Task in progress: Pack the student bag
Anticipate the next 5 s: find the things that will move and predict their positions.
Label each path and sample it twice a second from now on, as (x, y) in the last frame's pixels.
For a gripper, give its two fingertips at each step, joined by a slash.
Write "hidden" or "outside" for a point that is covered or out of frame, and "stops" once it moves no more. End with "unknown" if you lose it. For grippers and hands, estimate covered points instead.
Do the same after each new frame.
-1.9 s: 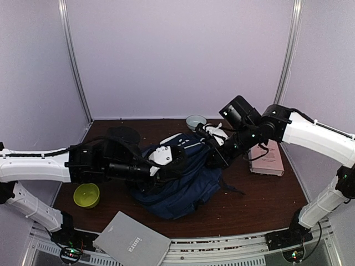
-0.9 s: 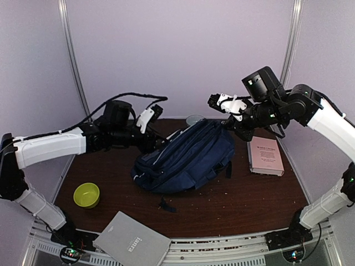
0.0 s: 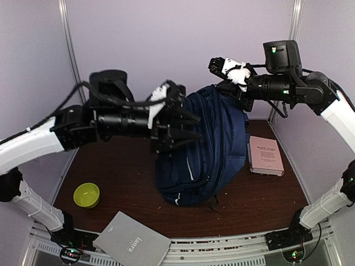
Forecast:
navy blue backpack: (201, 146) (197, 158) (198, 163) (201, 168) (199, 165) (190, 148) (188, 143) (201, 170) (202, 172) (196, 157) (181, 139)
left gripper: (200, 119)/(200, 136) (179, 70)/(179, 102) (210, 100)/(199, 126) (221, 113)/(210, 130) (219, 113)/(217, 117) (201, 89)/(200, 93) (184, 74)/(183, 78) (185, 102)/(184, 105) (190, 104)/(189, 107) (199, 94)/(198, 97) (198, 87)/(197, 91)
right gripper: (216, 86)/(216, 88) (213, 101)/(214, 104) (217, 109)/(218, 111) (221, 113)/(221, 116) (220, 111)/(220, 113) (203, 84)/(203, 87) (189, 66)/(190, 69) (204, 97)/(204, 99) (215, 105)/(216, 107) (214, 95)/(215, 97) (198, 92)/(198, 94)

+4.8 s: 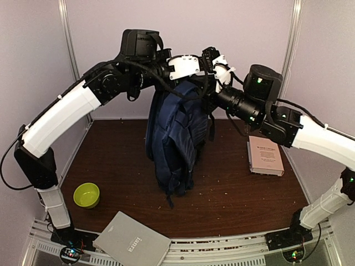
navy blue backpack: (176, 135) (192, 147) (205, 168) (203, 176) (202, 179) (202, 177) (202, 177) (201, 175) (201, 173) stops
left gripper: (190, 80)/(189, 84) (214, 102)/(213, 106) (235, 136)/(234, 139) (237, 155)/(236, 157) (235, 151)/(234, 154) (201, 135)/(206, 143) (175, 136)/(185, 148) (185, 166)/(191, 176) (196, 195)/(197, 203) (197, 200)/(196, 208) (194, 197)/(192, 205)
right gripper: (191, 79)/(192, 81) (211, 118)/(212, 121) (233, 158)/(233, 160) (228, 183)/(228, 185) (201, 197)/(202, 200) (199, 193)/(199, 195) (199, 190)/(199, 193) (195, 188)/(195, 190) (191, 185)/(191, 187) stops

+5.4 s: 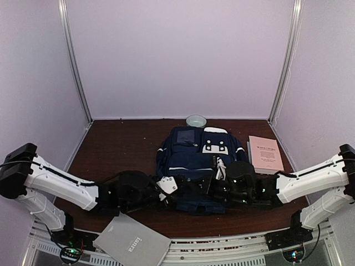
left gripper: (191, 194)/(189, 202) (182, 187)/(185, 197) (188, 195)/(187, 205) (187, 202)/(186, 206) (191, 196)/(185, 207) (193, 195)/(187, 203) (194, 195)/(187, 201) (188, 196)/(187, 198) (184, 197)/(182, 199) (172, 194)/(170, 196) (163, 180)/(162, 182)
right gripper: (190, 182)/(190, 184) (188, 179)/(189, 181) (190, 182)/(190, 184) (208, 181)/(211, 185) (217, 191)/(223, 198) (216, 192)/(220, 196) (215, 193)/(217, 196) (212, 196)/(213, 198) (203, 198)/(205, 200) (205, 194)/(206, 196) (209, 186)/(210, 188)

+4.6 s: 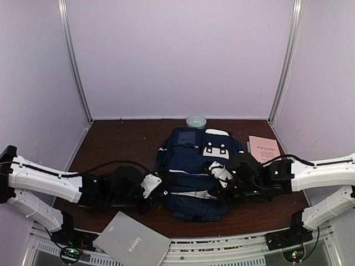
navy blue backpack: (200, 174) (200, 170) (200, 173) (200, 173) (201, 173) (203, 175) (204, 178) (204, 178) (204, 178) (205, 178) (207, 179)
left gripper: (166, 192)/(165, 194) (161, 175)/(160, 177) (161, 183)/(160, 185) (161, 184)/(160, 186) (161, 182)/(160, 184) (167, 179)/(165, 181) (169, 187)/(167, 194) (174, 190)/(172, 201) (172, 189)/(171, 195) (169, 186)/(169, 190) (168, 184)/(167, 187)
right gripper: (208, 192)/(209, 194) (210, 184)/(211, 186) (200, 197)/(202, 200) (193, 198)/(195, 202) (199, 196)/(201, 199) (217, 187)/(218, 189) (220, 188)/(221, 191) (220, 188)/(221, 191) (220, 188)/(222, 191) (223, 188)/(225, 190) (228, 187)/(230, 189)

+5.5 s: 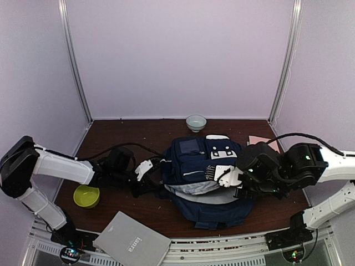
navy blue backpack: (207, 182) (208, 185) (207, 186) (205, 188) (204, 188) (192, 189) (149, 189) (158, 172) (167, 170) stops
left gripper: (164, 185)/(163, 187) (161, 178)/(161, 187) (162, 168)/(164, 189) (188, 171)/(189, 189) (192, 179)/(190, 201) (178, 171)/(177, 174) (134, 149)/(133, 151) (134, 144)/(133, 146) (158, 152)/(157, 155) (165, 155)/(164, 157) (165, 154)/(164, 156)
right gripper: (231, 185)/(233, 187) (233, 179)/(235, 181) (226, 181)/(227, 183) (217, 182)/(219, 185) (208, 180)/(212, 185) (195, 179)/(197, 181) (174, 183)/(176, 186) (174, 142)/(175, 145) (211, 144)/(213, 147) (243, 141)/(245, 153) (251, 150)/(247, 159)

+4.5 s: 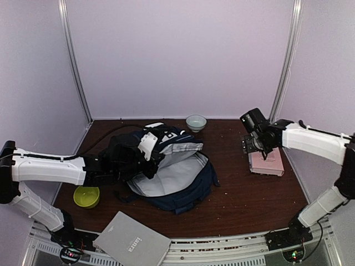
navy blue backpack: (169, 169) (169, 169) (169, 169) (169, 168) (166, 167) (159, 166) (159, 166) (159, 167) (159, 167) (162, 167) (164, 166)
pink book: (266, 156) (267, 156) (271, 156) (272, 155) (253, 149) (222, 170) (192, 166) (181, 175) (182, 175) (178, 175) (164, 165)
left gripper: (165, 155)/(164, 157) (165, 154)/(164, 156) (166, 153)/(165, 156) (165, 151)/(163, 154) (157, 146)/(156, 148) (151, 138)/(150, 141) (154, 144)/(153, 146) (155, 144)/(154, 146) (155, 145)/(154, 148) (160, 147)/(158, 149) (168, 143)/(167, 145)
right gripper: (242, 141)/(245, 153) (251, 150)/(246, 159) (258, 151)/(248, 160) (262, 147)/(253, 155) (255, 139)/(249, 145) (230, 162)/(230, 170) (197, 169)/(196, 177) (170, 180)/(170, 189) (177, 178)/(177, 189) (205, 176)/(206, 180) (180, 159)/(181, 162)

